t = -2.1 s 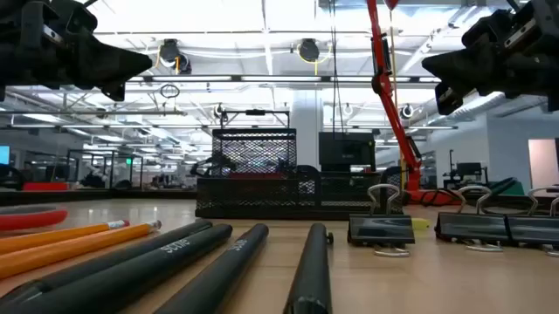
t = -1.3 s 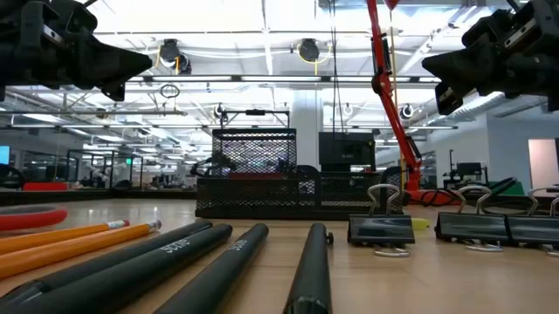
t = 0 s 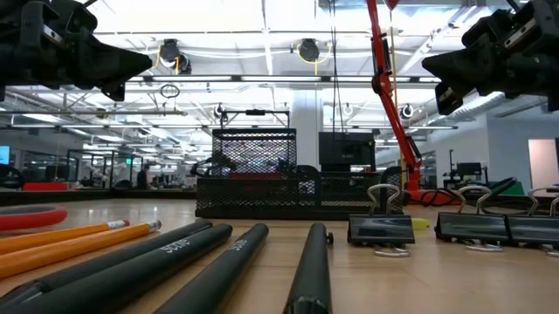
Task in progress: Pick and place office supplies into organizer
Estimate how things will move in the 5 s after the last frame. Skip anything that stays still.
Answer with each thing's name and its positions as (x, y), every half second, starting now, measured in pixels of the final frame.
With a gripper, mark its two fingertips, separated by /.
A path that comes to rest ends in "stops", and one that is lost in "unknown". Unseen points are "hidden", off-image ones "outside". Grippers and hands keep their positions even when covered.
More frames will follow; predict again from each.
robot's right gripper: (426, 78)/(426, 78) (426, 78)/(426, 78) (426, 78)/(426, 78) (426, 78)/(426, 78) (426, 78)/(426, 78) (426, 77)/(426, 77) (426, 77)/(426, 77) (426, 78)/(426, 78) (426, 57)/(426, 57) (412, 20)/(407, 25) outside/(363, 4)

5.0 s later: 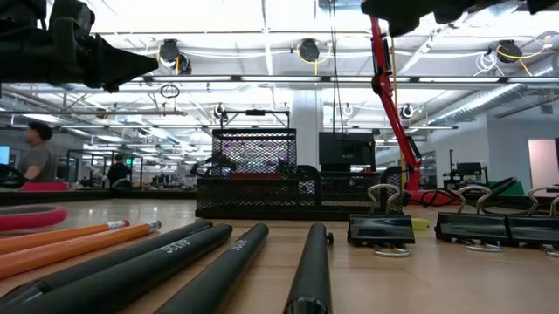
black binder clip: (381, 227) (381, 227) (381, 227) (381, 227) (381, 227) (381, 227) (380, 226) (373, 225) (368, 222) (307, 37) (262, 103)
robot's right gripper: outside/(361, 5) outside (381, 51)/(352, 57) (391, 117)/(354, 115) (365, 133)/(337, 128) (378, 191)/(346, 177) (380, 204)/(350, 188) (361, 206)/(346, 197) (354, 198)/(354, 198) (296, 20)/(296, 20) (254, 94)/(254, 94)

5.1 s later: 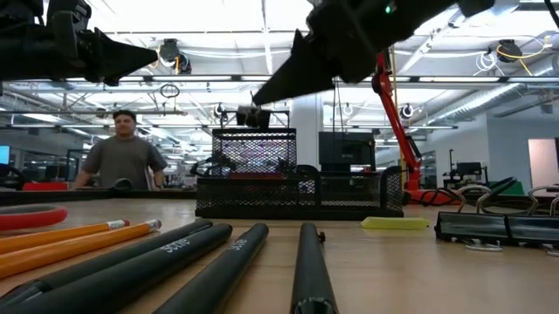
black binder clip: (253, 116) (262, 138) (258, 176) (259, 193) (260, 201) stops
black binder clip: (473, 226) (473, 226) (473, 226) (473, 226) (473, 226) (473, 226) (473, 226) (473, 226) (473, 226) (470, 225) (451, 212)
robot's right gripper: (255, 102)/(255, 102) (267, 129)/(267, 129) (254, 167)/(254, 167) (250, 167)/(253, 164) (247, 118)/(251, 116) outside/(315, 1) (468, 16)/(420, 45) (475, 144)/(431, 148) (458, 200)/(429, 192) (461, 206)/(435, 200) (457, 207)/(456, 207)

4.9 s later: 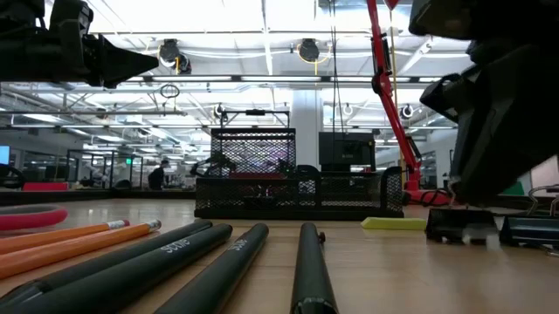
black binder clip: (461, 223) (410, 168) (350, 136) (274, 137) (254, 165) (253, 187) (251, 192) stops
robot's right gripper: (457, 206)/(453, 205) (430, 179)/(430, 178) (315, 97)/(315, 97) (266, 118)/(266, 118) (255, 158)/(255, 158) (253, 160)/(255, 158) (251, 117)/(255, 115) outside outside/(396, 19) (471, 92)/(424, 101) (548, 188)/(482, 181)

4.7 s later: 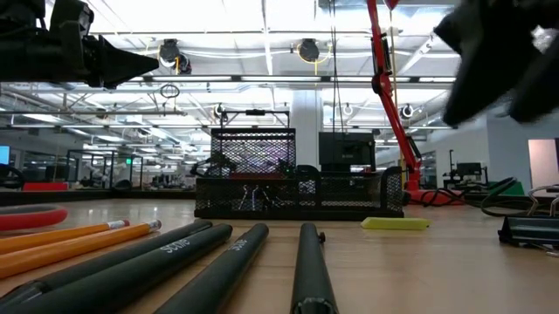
black binder clip: (250, 192) (250, 192) (250, 192) (250, 192) (250, 192) (250, 192) (250, 192) (250, 192) (250, 192) (239, 192) (234, 192)
black binder clip: (537, 229) (537, 229) (535, 227) (532, 225) (450, 196) (348, 160) (267, 135) (273, 157) (278, 178) (268, 186) (264, 189)
robot's right gripper: (501, 130)/(445, 132) outside/(498, 197) (544, 212)/(503, 204) (526, 213)/(524, 213) (472, 167)/(471, 167) (283, 102)/(283, 102) (262, 126)/(262, 126) (273, 150)/(273, 150) (277, 165)/(277, 164) (266, 165)/(267, 164) (267, 117)/(269, 117)

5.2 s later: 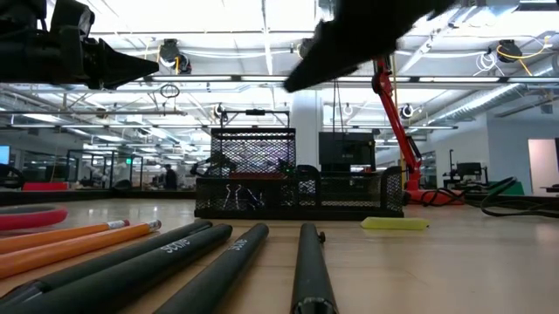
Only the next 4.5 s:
robot's right gripper: (291, 83)/(287, 88) (363, 119)/(350, 127) (389, 184)/(376, 187) (386, 196)/(377, 195) (393, 236)/(385, 228) (401, 247)/(395, 239) (393, 238)/(391, 237) (384, 214)/(383, 213) (392, 217)/(390, 217) (406, 216)/(396, 219)

